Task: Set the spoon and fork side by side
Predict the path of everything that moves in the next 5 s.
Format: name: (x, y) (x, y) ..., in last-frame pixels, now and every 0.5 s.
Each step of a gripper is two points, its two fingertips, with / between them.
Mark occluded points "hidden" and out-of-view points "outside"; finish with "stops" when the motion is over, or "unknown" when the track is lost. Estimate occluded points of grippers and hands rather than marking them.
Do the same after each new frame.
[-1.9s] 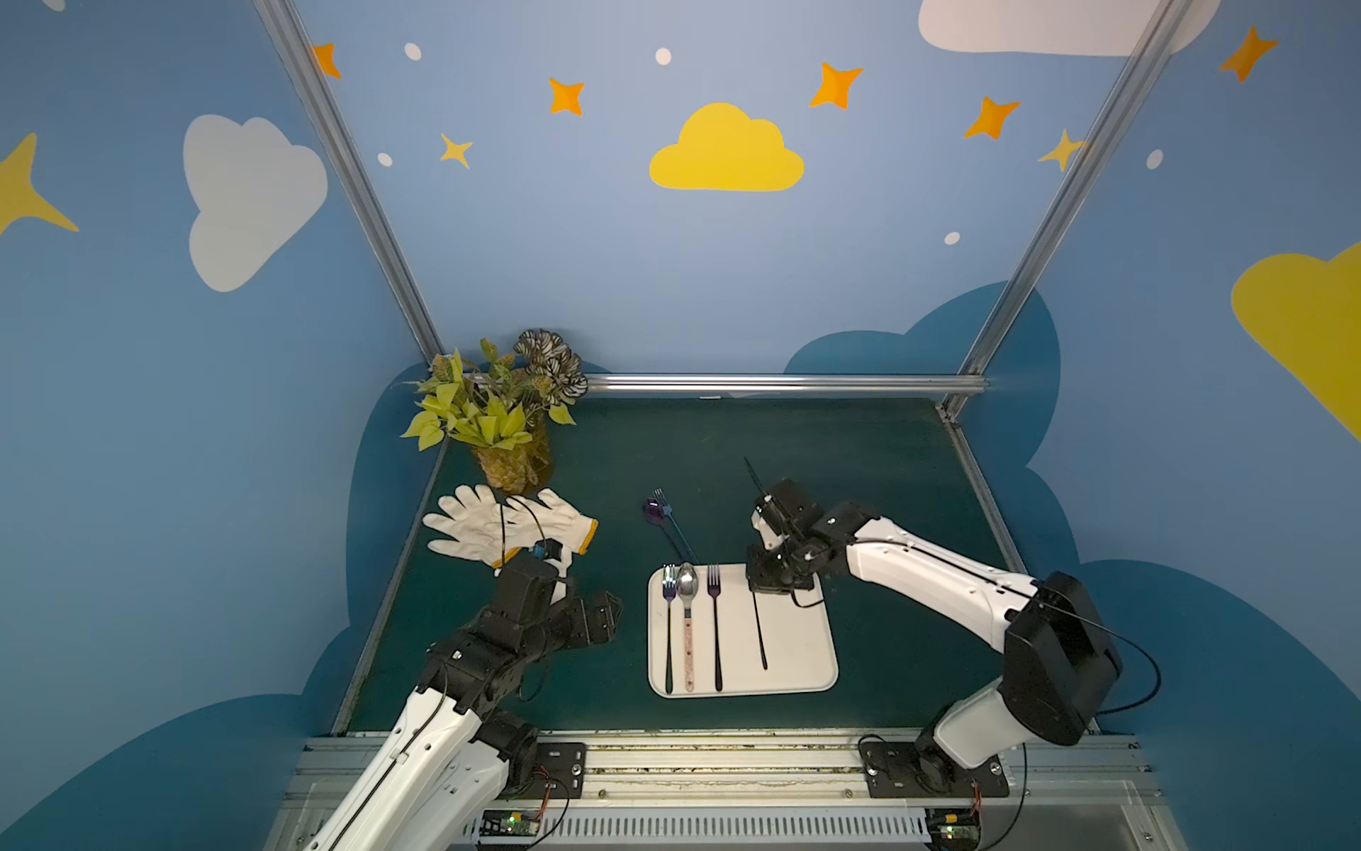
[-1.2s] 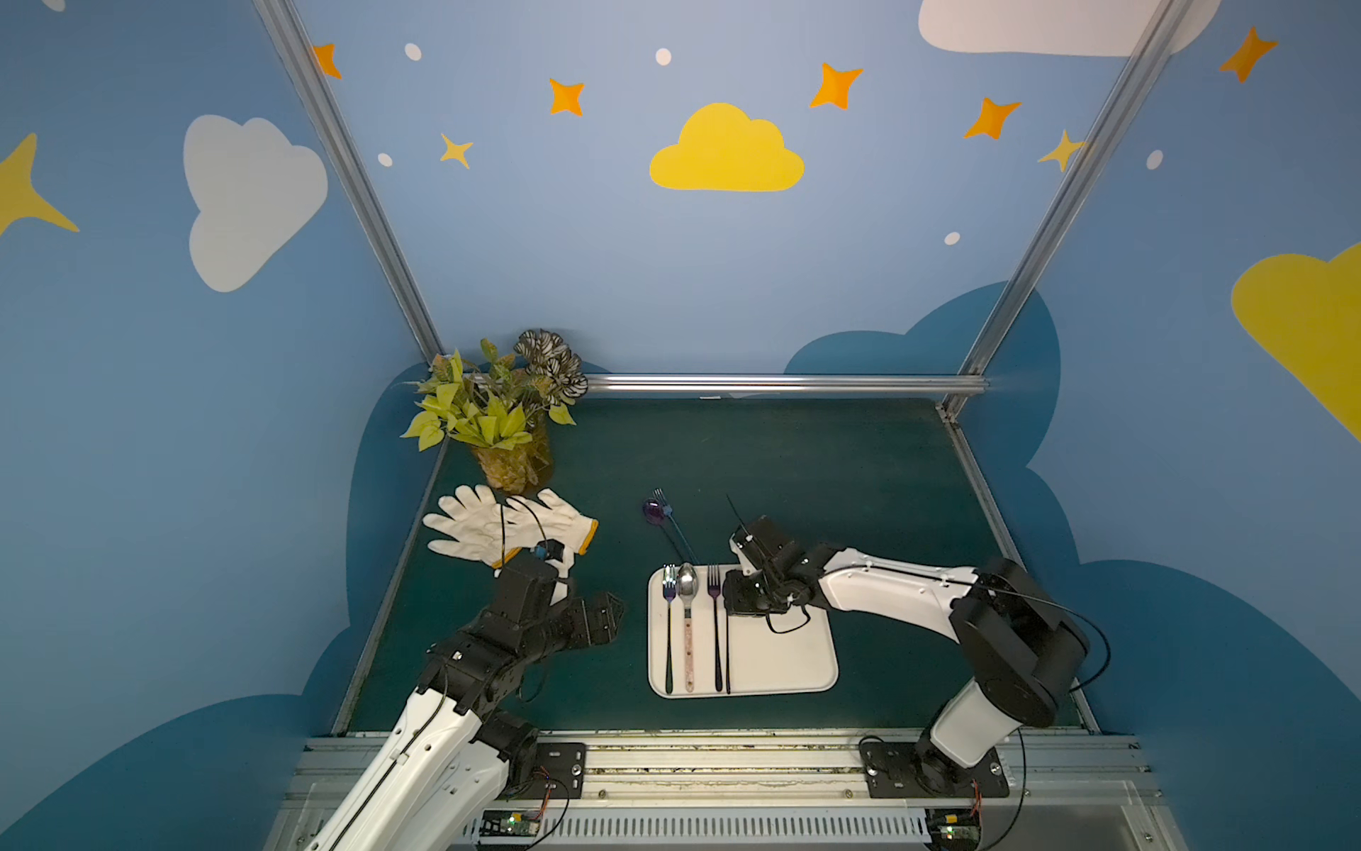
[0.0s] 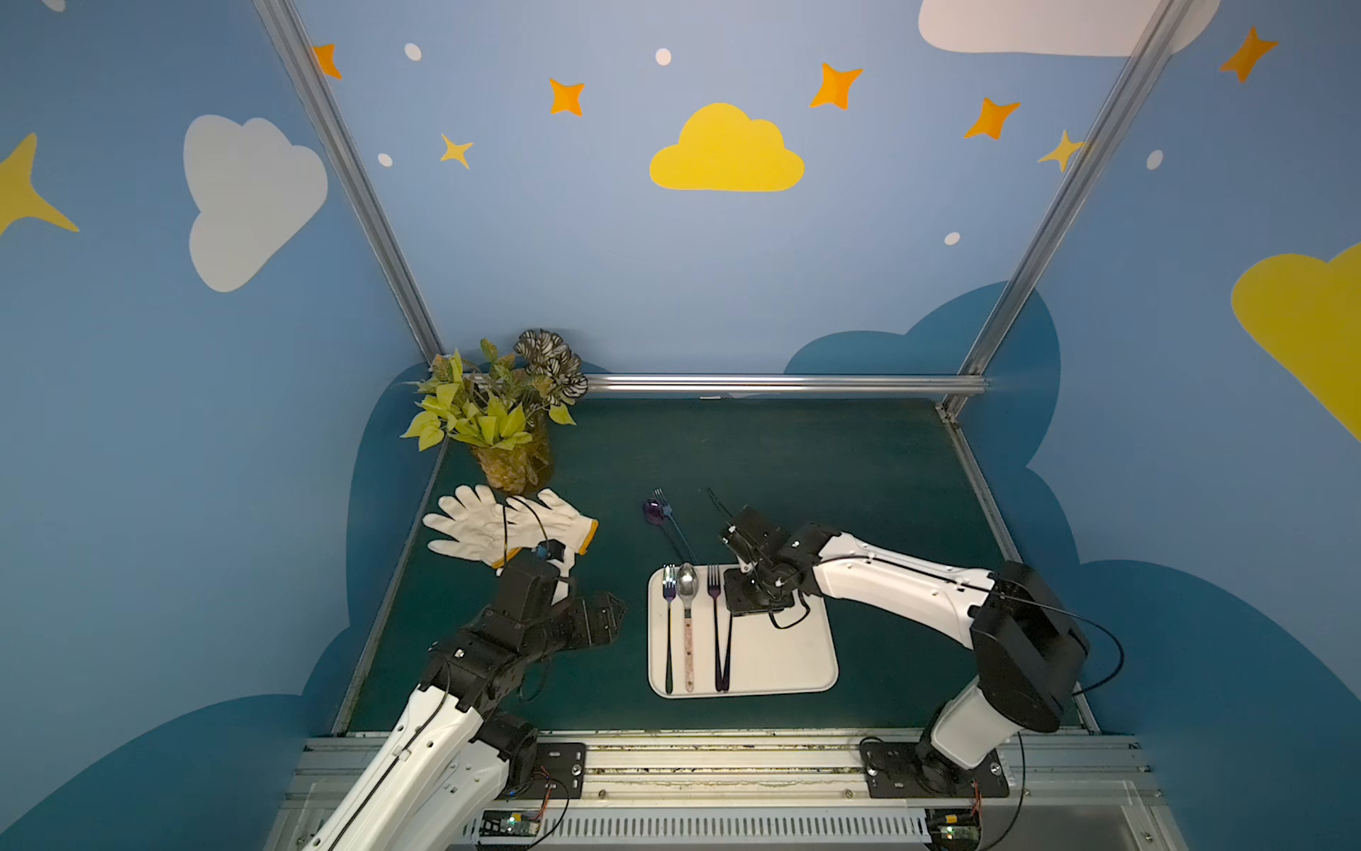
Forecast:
dark purple spoon: (729, 625) (730, 625) (731, 624) (733, 622) (743, 615) (752, 605) (757, 598) hidden hidden (761, 589) (763, 584)
robot's left gripper: (568, 610)/(619, 603) (568, 610)/(619, 603) (568, 610)/(619, 603) (568, 610)/(619, 603) (571, 611)/(621, 605) (639, 608)/(677, 614) (726, 604)/(764, 632) (736, 605)/(764, 633) (742, 598)/(754, 611) (751, 605)/(751, 605) (755, 599)/(755, 599)
robot's right gripper: (729, 605)/(748, 603) (724, 612)/(742, 613) (729, 612)/(742, 612) (732, 605)/(740, 606) (737, 603)/(739, 603) (753, 582)/(754, 583) (764, 579)/(765, 580) stops

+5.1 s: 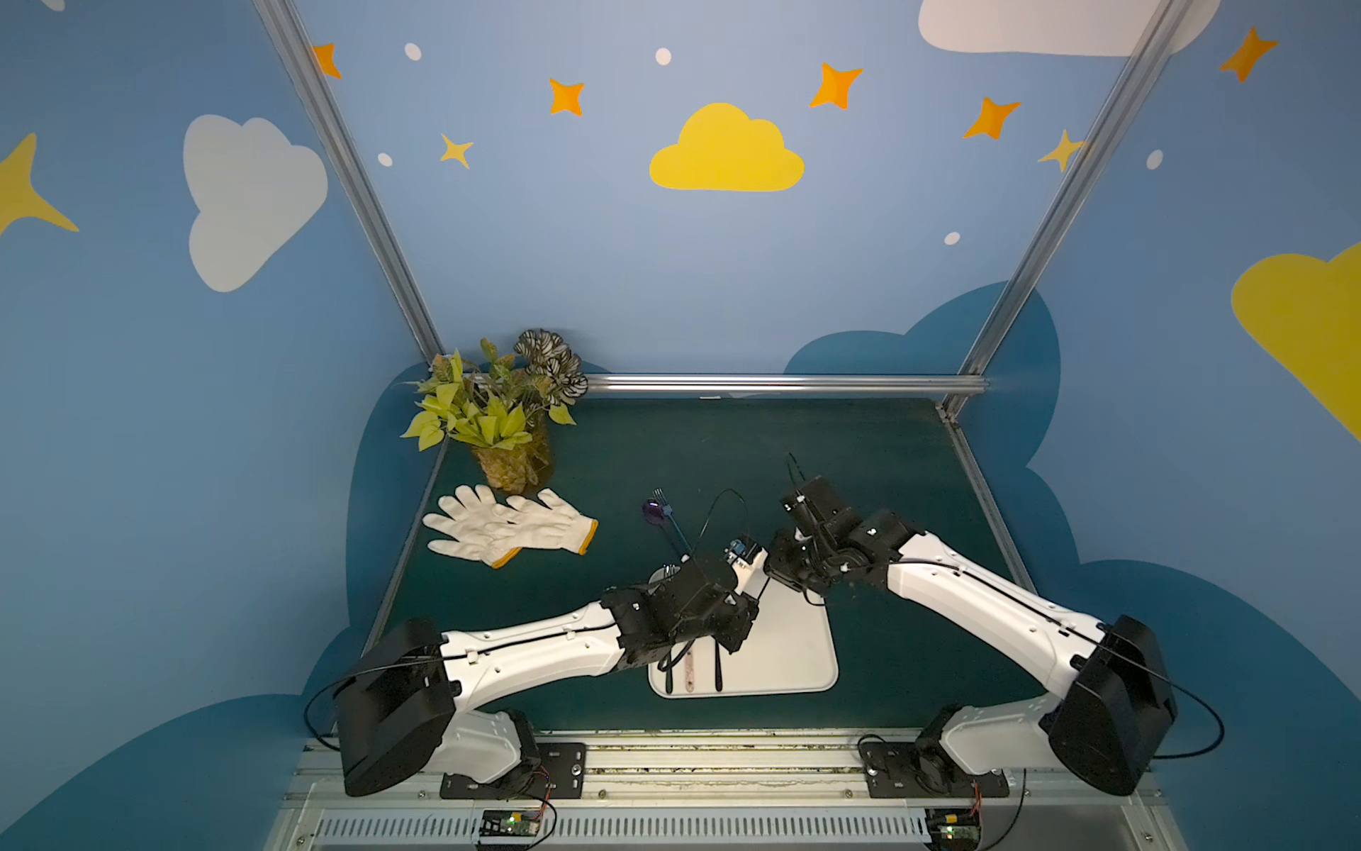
dark purple spoon: (763, 583) (763, 581) (759, 576) (750, 568) (732, 551) (734, 544) (735, 543) (756, 588) (746, 615) (740, 624) (734, 623)
robot's left gripper: (755, 599)/(755, 599) (736, 590)/(769, 622) (732, 609)/(734, 611) (729, 610)/(729, 610) (728, 596)/(728, 596) (730, 589)/(731, 589) (730, 587)/(731, 587) (675, 583)/(708, 586) (583, 601)/(628, 599) stops
robot's right gripper: (767, 572)/(768, 573) (766, 572)/(767, 573) (764, 568)/(765, 569) (758, 547)/(780, 562) (737, 540)/(753, 550) (724, 539)/(732, 546) (723, 539)/(724, 540) (753, 575)/(755, 575) (735, 618)/(736, 619) stops

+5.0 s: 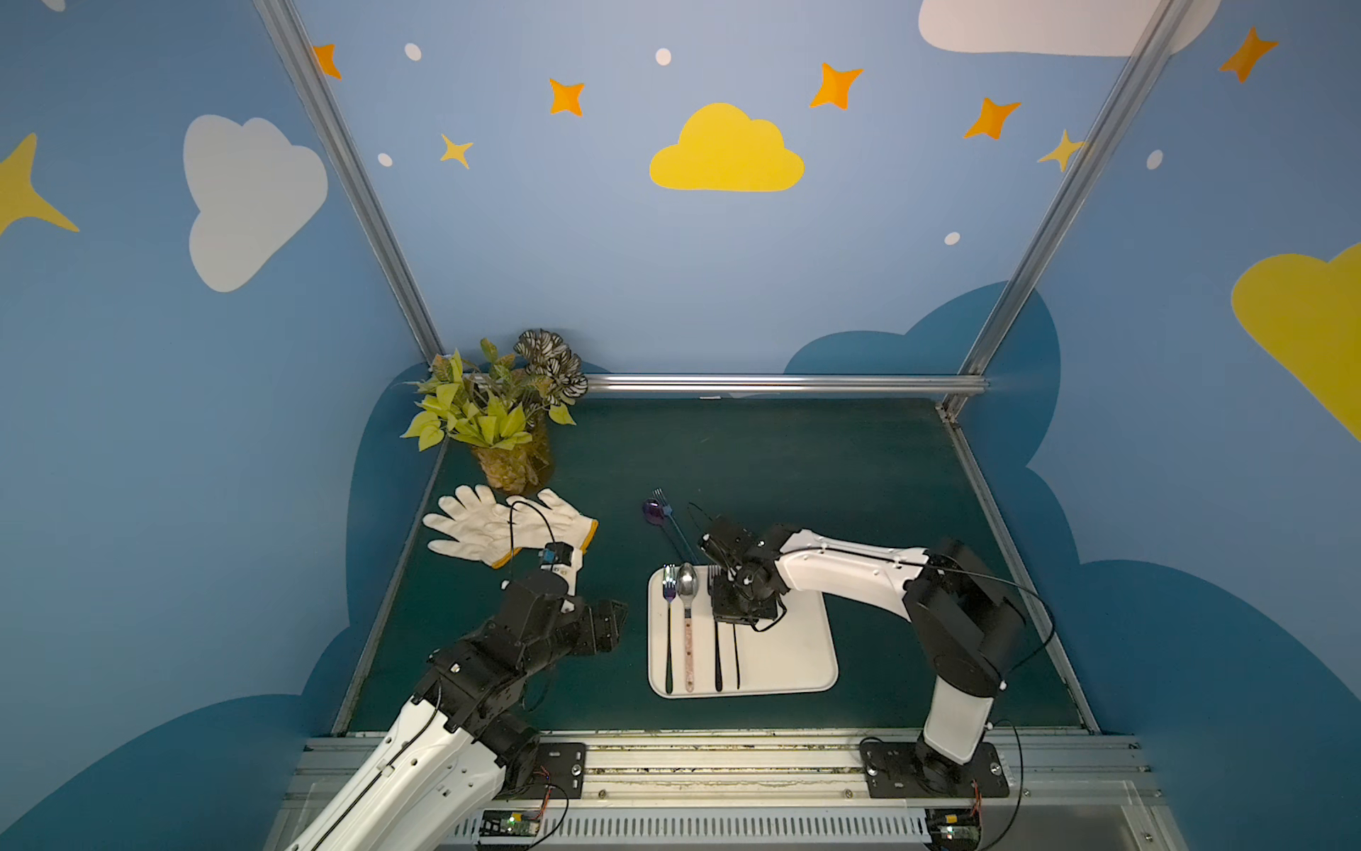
blue fork: (674, 528) (674, 528) (674, 528) (674, 528) (674, 528) (674, 528) (674, 528) (676, 528) (702, 511) (774, 496) (769, 606)
robot's left gripper: (576, 605)/(622, 604) (576, 607)/(621, 605) (575, 607)/(621, 605) (575, 607)/(621, 605) (567, 609)/(619, 605) (532, 613)/(590, 597) (529, 615)/(587, 598) (530, 612)/(589, 597) (534, 605)/(591, 591) (536, 611)/(593, 598) (541, 611)/(597, 601)
robot's right gripper: (729, 620)/(730, 620) (729, 621)/(732, 621) (727, 620)/(734, 621) (730, 623)/(756, 624) (726, 624)/(753, 623) (683, 521)/(704, 515) (668, 529)/(684, 524) (672, 527)/(677, 525) (696, 501)/(697, 501) (767, 488)/(769, 488) (771, 619)/(773, 620)

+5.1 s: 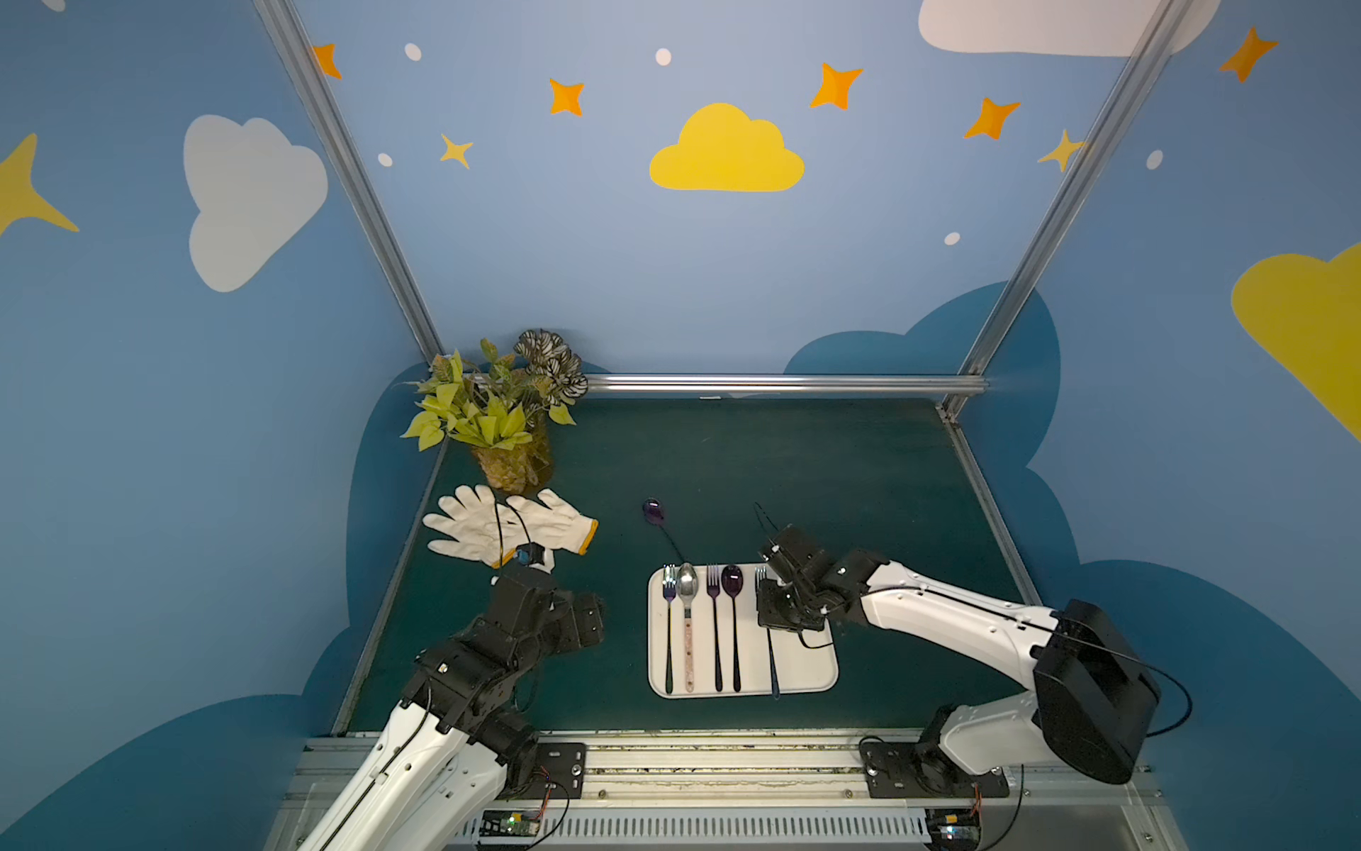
dark purple spoon: (666, 530) (666, 530) (666, 530) (666, 530) (666, 530) (666, 530) (666, 530) (666, 530) (674, 527) (710, 501) (770, 472)
robot's right gripper: (764, 615)/(766, 616) (763, 615)/(765, 616) (765, 610)/(767, 611) (763, 610)/(766, 610) (756, 601)/(776, 601) (695, 538)/(722, 528) (653, 528)/(673, 516) (656, 540)/(670, 532) (666, 532)/(668, 531) (704, 483)/(706, 482) (765, 465)/(767, 464)

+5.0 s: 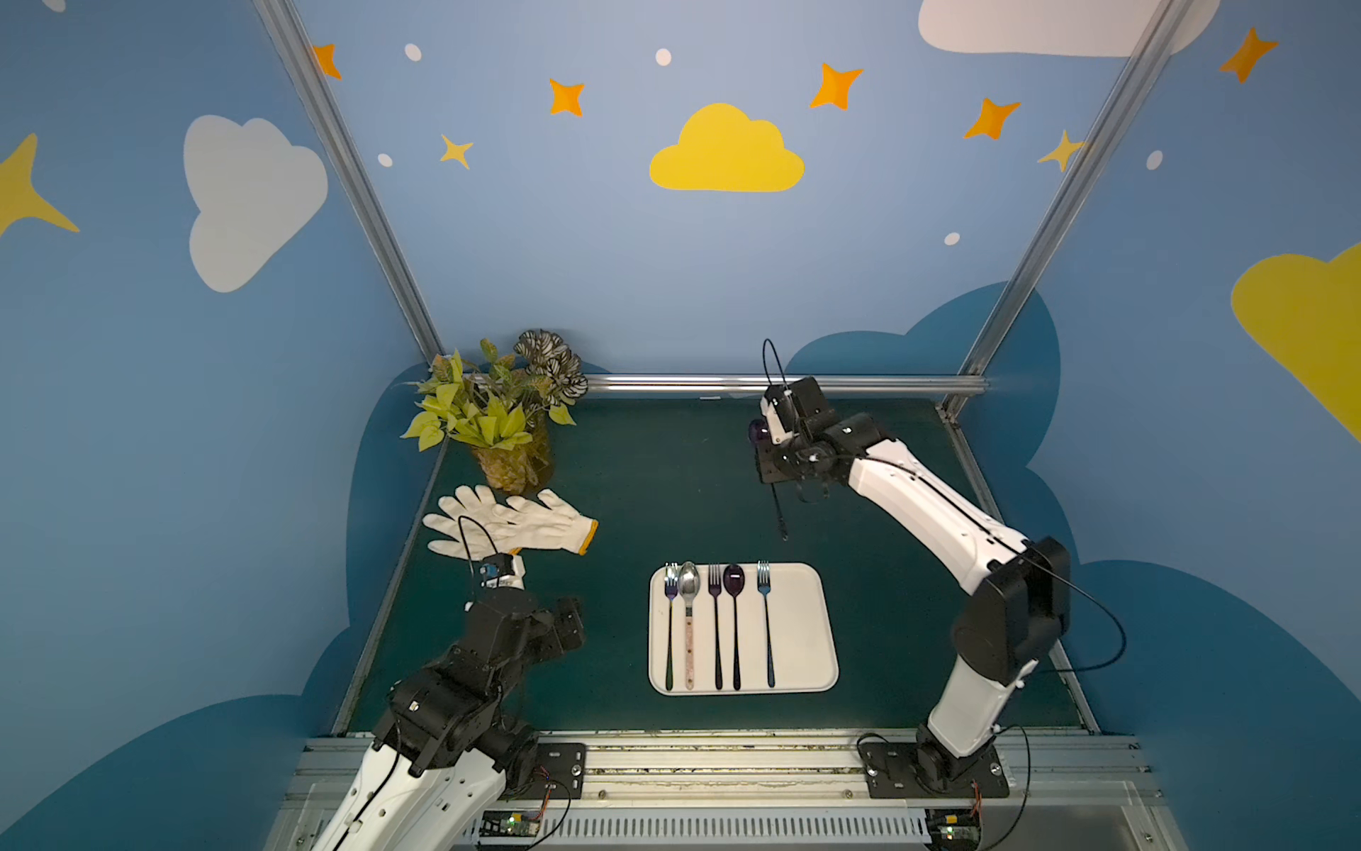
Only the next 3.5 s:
dark purple spoon: (770, 472) (799, 606) (789, 614) stops
robot's left gripper: (516, 613)/(574, 597) (519, 611)/(576, 596) (520, 611)/(576, 597) (519, 611)/(576, 597) (520, 611)/(577, 596) (530, 582)/(589, 580) (531, 540)/(582, 543) (538, 527)/(588, 531)
robot's right gripper: (765, 465)/(767, 464) (795, 599)/(797, 599) (786, 605)/(788, 606) (784, 607)/(786, 607) (784, 608)/(794, 609) (801, 546)/(852, 549) (892, 525)/(945, 536) (878, 523)/(927, 530)

